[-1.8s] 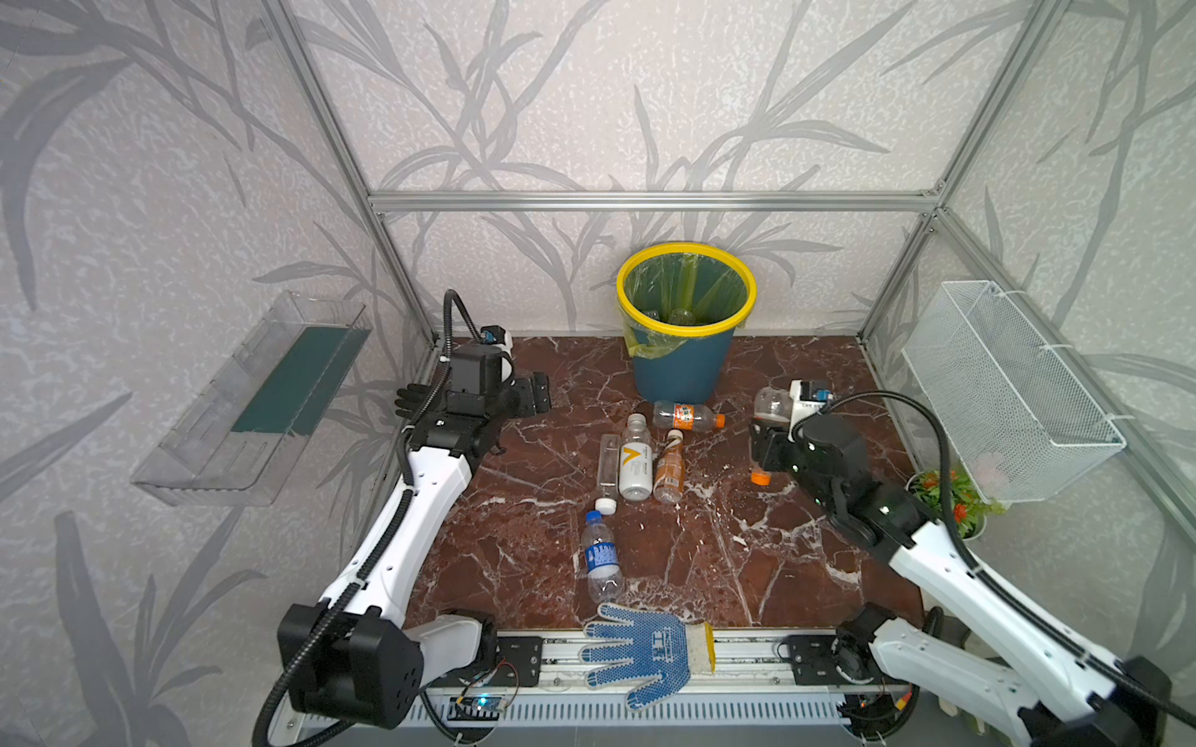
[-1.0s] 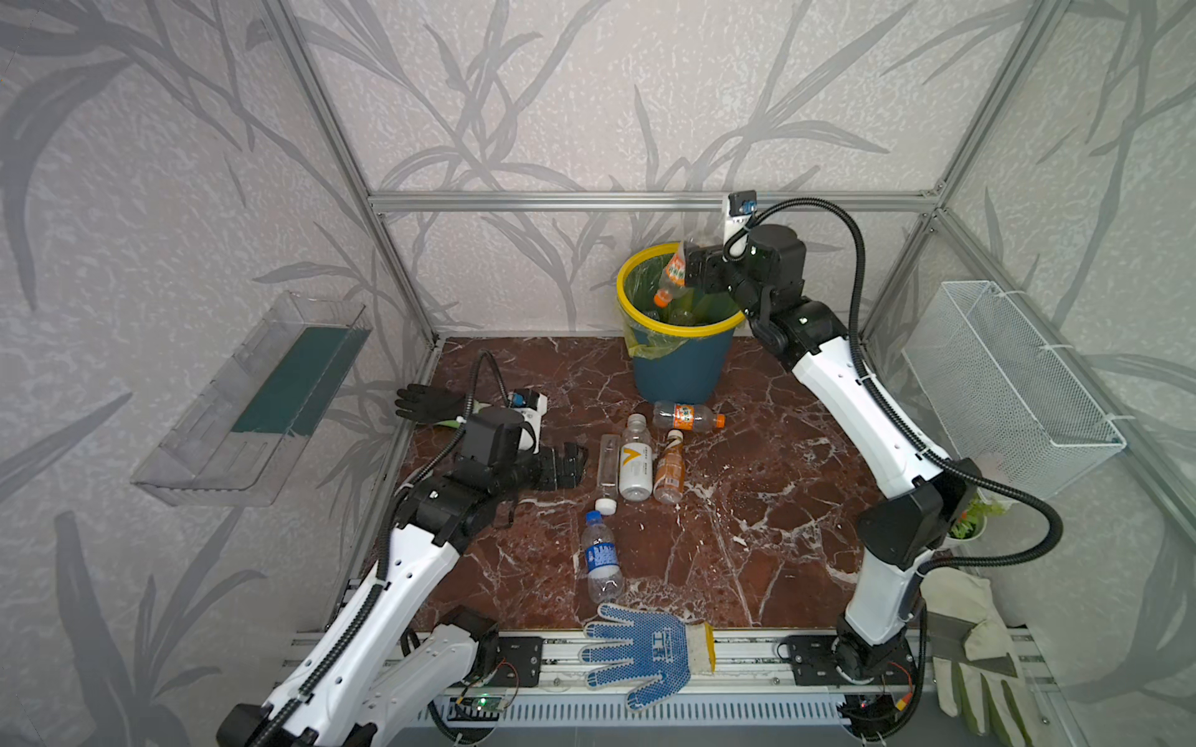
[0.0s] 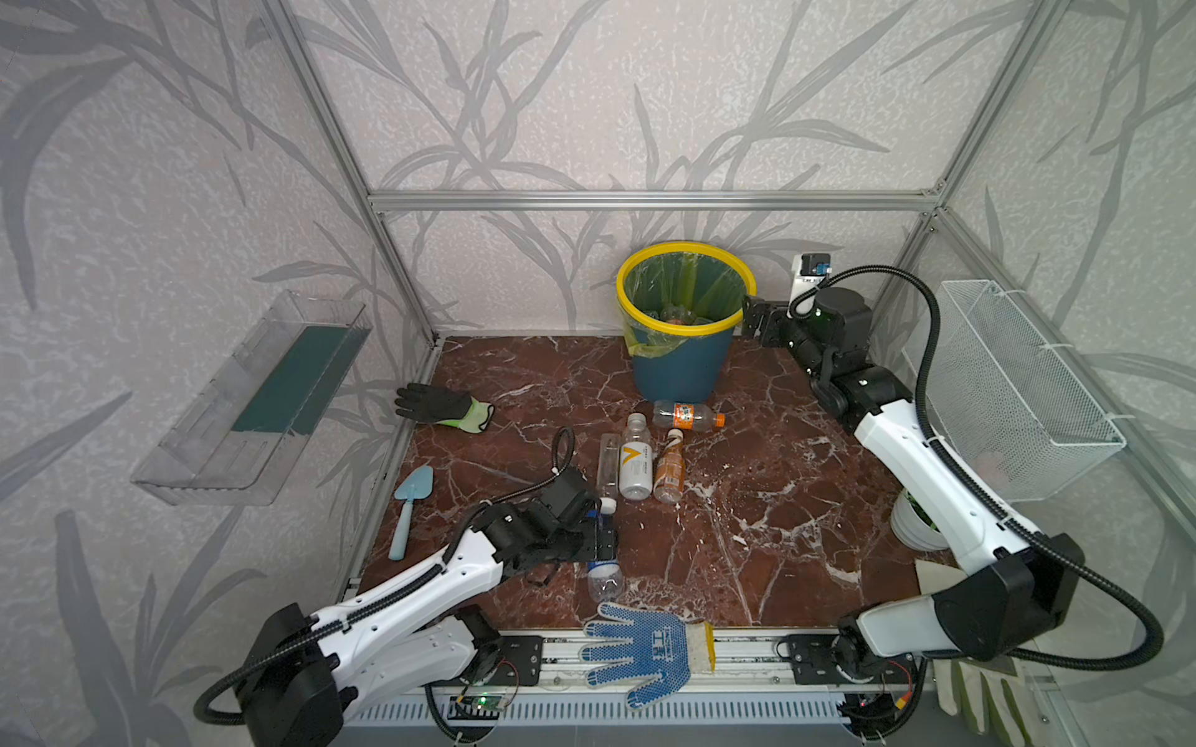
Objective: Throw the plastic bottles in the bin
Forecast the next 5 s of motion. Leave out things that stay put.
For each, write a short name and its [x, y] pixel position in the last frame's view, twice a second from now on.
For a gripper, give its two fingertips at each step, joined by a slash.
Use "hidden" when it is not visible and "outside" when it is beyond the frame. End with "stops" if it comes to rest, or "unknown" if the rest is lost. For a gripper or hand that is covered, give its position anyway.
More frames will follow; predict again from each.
blue-label water bottle: [600, 557] [602, 557] [596, 557] [573, 536] [537, 417] [630, 233] [697, 303] stops
robot's left gripper: [569, 543]/[617, 539] [573, 553]/[618, 548] [580, 553]/[610, 549] [562, 531]/[590, 527] [506, 433]/[541, 434] [627, 207]/[681, 219] [574, 287]/[629, 304] [503, 393]/[555, 399] stops
robot's right gripper: [746, 297]/[798, 297] [754, 365]/[803, 370] [757, 381]/[805, 388] [747, 386]/[792, 392] [723, 410]/[764, 413] [702, 429]/[742, 433] [688, 436]/[728, 438] [664, 456]/[704, 458] [657, 471]/[694, 475] [658, 473]/[690, 476] [668, 471]/[693, 473]

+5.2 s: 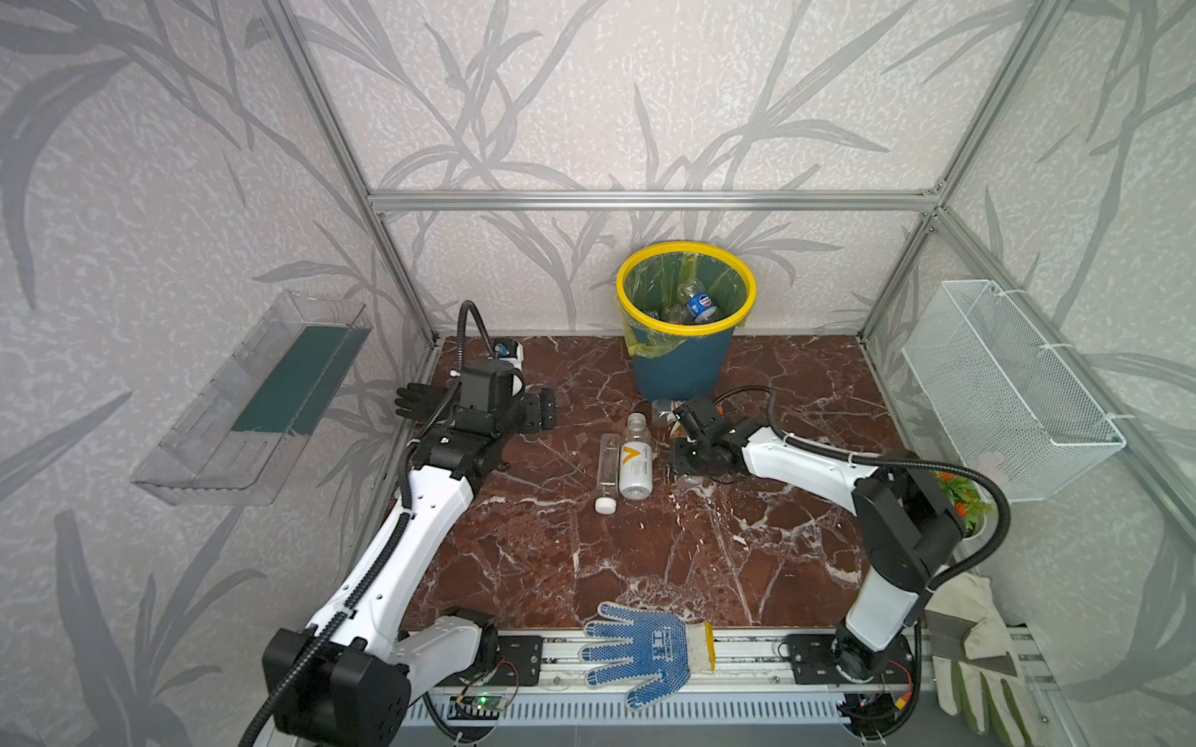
brown bottle with white cap: [682, 450] [708, 409] [773, 344] [740, 284] [659, 269] stops
robot's left gripper: [504, 394]/[551, 395] [509, 396]/[555, 397] [517, 394]/[562, 395] [526, 396]/[573, 395] [545, 421]/[591, 419] [575, 441]/[618, 441] [575, 437]/[618, 437] [579, 249]/[626, 249] [600, 244]/[641, 243] [621, 246]/[659, 249] [633, 253]/[665, 258]
robot's right gripper: [671, 461]/[695, 462] [695, 438]/[719, 436] [768, 379]/[797, 375] [710, 218]/[763, 211] [702, 299]/[751, 291] [765, 317]/[817, 317] [758, 348]/[805, 348] [740, 373]/[782, 377] [724, 377]/[760, 384] [722, 352]/[757, 362] [744, 317]/[777, 330]

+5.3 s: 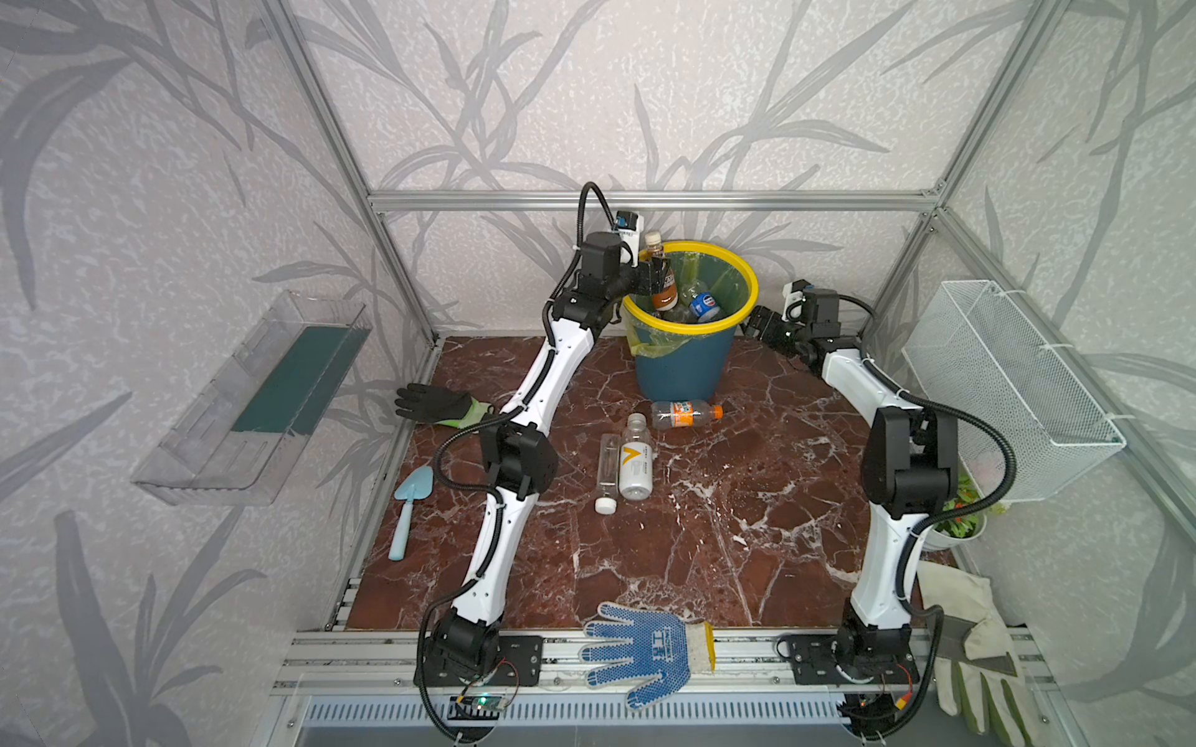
clear bottle with orange cap: [680, 317] [665, 317] [652, 316] [637, 313] [630, 312] [630, 312] [632, 312] [632, 311] [627, 308] [624, 316] [626, 322]
blue-label water bottle: [701, 303] [685, 303] [673, 301] [655, 298] [647, 296] [647, 299] [650, 298] [650, 296] [645, 294] [645, 298] [648, 304]
brown bottle with white cap: [662, 275] [645, 283] [632, 281] [616, 273] [609, 271] stops
blue bin with yellow rim: [686, 319] [672, 319] [658, 319] [640, 317] stops
robot's left gripper: [643, 256]/[673, 261] [663, 287]/[691, 291] [592, 206]/[635, 209] [587, 228]/[626, 232] [606, 229]/[642, 242] [652, 252]/[682, 269] [590, 203]/[633, 213] [565, 223]/[608, 228] [572, 225]/[612, 230] [577, 225]/[616, 232] [602, 228]/[637, 241]
robot's right gripper: [736, 317]/[764, 332] [722, 313]/[745, 325] [714, 321]/[736, 330] [686, 324]/[708, 326] [672, 327]/[693, 327] [669, 345]/[688, 345] [685, 353]/[710, 352] [699, 289]/[734, 307] [663, 288]/[698, 309] [673, 294]/[687, 302] [680, 302]/[693, 309]

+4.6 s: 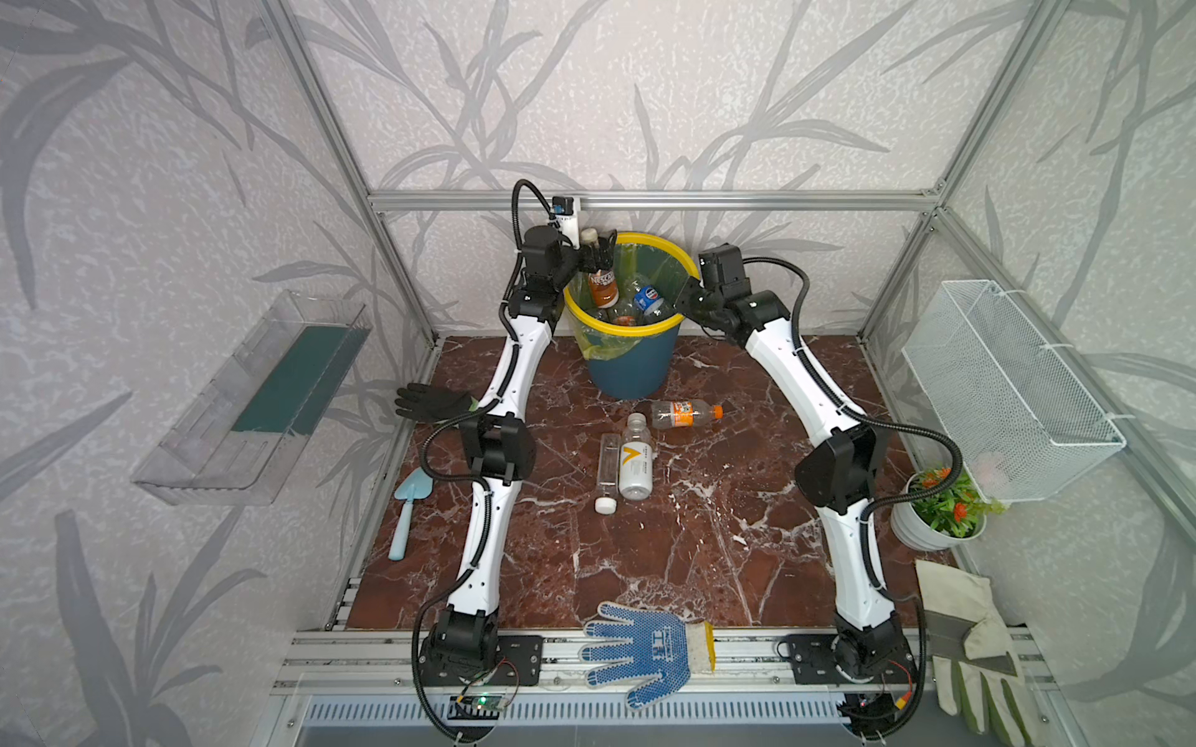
brown bottle with white cap: [600, 269] [605, 275] [624, 301] hidden hidden hidden hidden hidden hidden hidden hidden
bottle with white and yellow label: [635, 459] [635, 459] [635, 459] [635, 459] [635, 459] [635, 459] [635, 459] [639, 459] [646, 451] [654, 441] [736, 374]
robot's left gripper: [578, 225]/[617, 231] [605, 229]/[639, 243] [651, 247]/[678, 267] [554, 235]/[591, 240] [490, 288]/[536, 284] [465, 395]/[514, 389] [502, 438]/[541, 428] [503, 440]/[543, 430] [514, 444]/[553, 437] [528, 446]/[567, 438] [545, 446]/[585, 441]
robot's right gripper: [673, 295]/[687, 303] [681, 301]/[694, 309] [667, 298]/[680, 306] [670, 284]/[683, 295] [662, 267]/[696, 288] [692, 385]/[736, 375] [629, 458]/[669, 452] [620, 466]/[658, 467] [636, 461]/[663, 462] [642, 461]/[669, 455] [713, 398]/[746, 388]

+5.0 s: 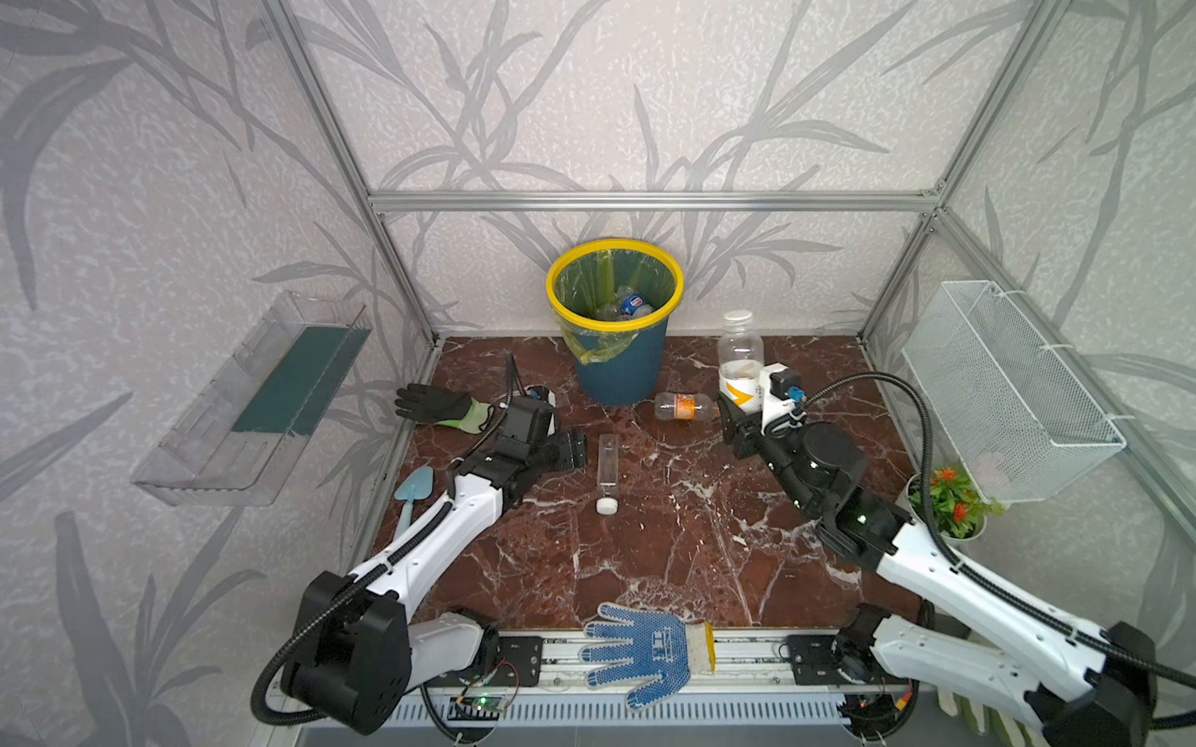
bottle with white and yellow label: [742, 370] [664, 226] [579, 283] stops
flat bottle with green label: [607, 472] [607, 472] [607, 472] [607, 472] [604, 472] [604, 472] [604, 472] [604, 472] [605, 472] [602, 471] [584, 436]
robot's left gripper: [547, 445]/[586, 440] [569, 450]/[613, 451] [573, 456]/[617, 460] [578, 465]/[617, 469] [588, 464]/[613, 466] [587, 466]/[617, 469] [596, 468]/[616, 470] [583, 446]/[610, 449] [592, 457]/[622, 462] [594, 460]/[612, 463] [576, 429]/[593, 431]
robot's right gripper: [718, 392]/[751, 382] [632, 234]/[687, 221] [671, 312]/[721, 299] [716, 376]/[759, 361] [690, 395]/[720, 372] [685, 404]/[708, 379] [689, 411]/[714, 388] [702, 397]/[733, 382] [701, 393]/[733, 378] [703, 392]/[735, 377] [705, 406]/[737, 393]

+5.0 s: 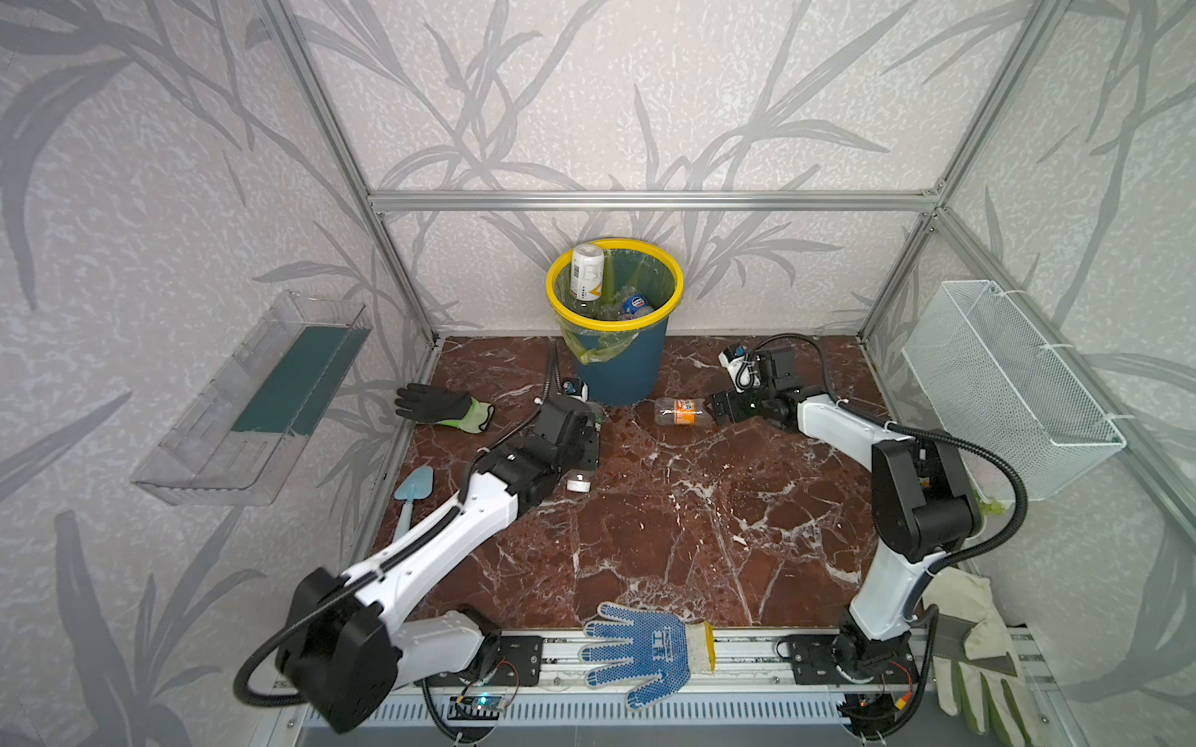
flat bottle with green label: [583, 448] [595, 270] [641, 497] [551, 576] [525, 592] [524, 593] [520, 596] [529, 567] [599, 459] [644, 337] [632, 289]
robot's left gripper: [578, 434]/[595, 436] [579, 264]/[610, 270] [582, 250]/[638, 261] [488, 412]/[540, 404] [461, 441]/[504, 417] [438, 446]/[479, 418] [439, 447]/[477, 419] [447, 447]/[483, 421] [484, 434]/[524, 420] [508, 430]/[552, 428] [521, 435]/[566, 438]
robot's right gripper: [705, 405]/[737, 392] [705, 403]/[736, 394] [689, 420]/[720, 410] [676, 443]/[709, 422] [610, 577]/[624, 526] [553, 591]/[544, 539] [536, 622]/[519, 572] [533, 594]/[529, 560] [603, 472]/[618, 439] [626, 257]/[667, 236] [629, 300]/[675, 277]

